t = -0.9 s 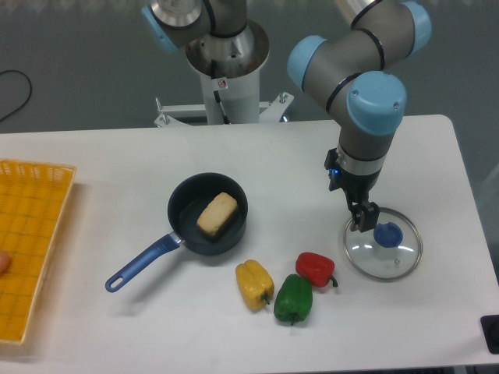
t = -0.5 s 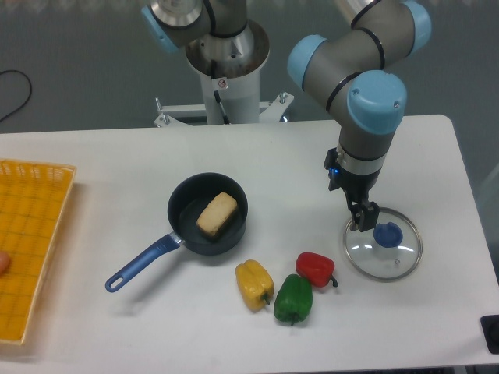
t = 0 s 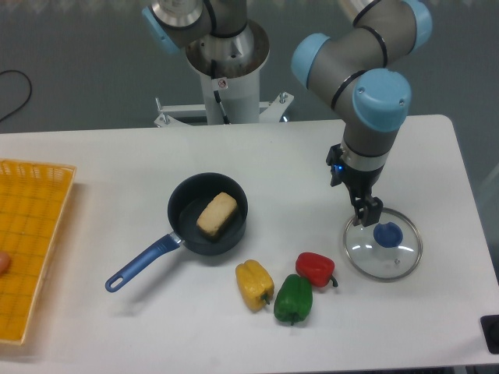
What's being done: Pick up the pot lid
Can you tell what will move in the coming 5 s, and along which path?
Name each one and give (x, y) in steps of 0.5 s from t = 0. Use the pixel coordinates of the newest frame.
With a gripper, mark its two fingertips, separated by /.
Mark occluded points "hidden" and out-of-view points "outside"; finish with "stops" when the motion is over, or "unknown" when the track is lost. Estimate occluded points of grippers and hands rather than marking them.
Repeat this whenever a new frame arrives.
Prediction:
gripper: (358, 221)/(337, 185) (374, 218)/(351, 183) (384, 235)/(360, 201) (394, 239)/(370, 206) (393, 243)/(371, 210) (395, 247)/(374, 214) (401, 252)/(379, 218) (401, 255)/(380, 221) (401, 254)/(379, 220) (397, 253)/(377, 221) (394, 251)/(378, 225)

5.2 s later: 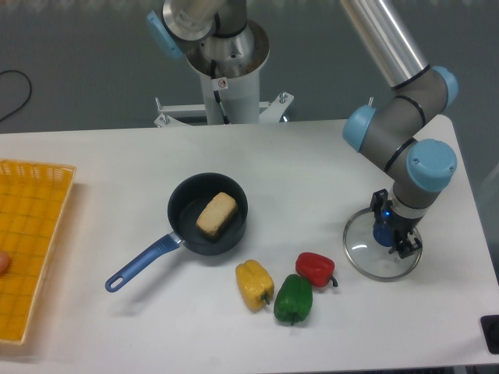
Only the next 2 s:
glass pot lid with blue knob: (382, 243) (385, 243) (384, 239) (382, 230) (375, 216)
gripper: (393, 250)/(379, 227) (392, 248)/(380, 229) (390, 245)/(381, 231) (389, 236)/(380, 223) (377, 216)/(369, 203)

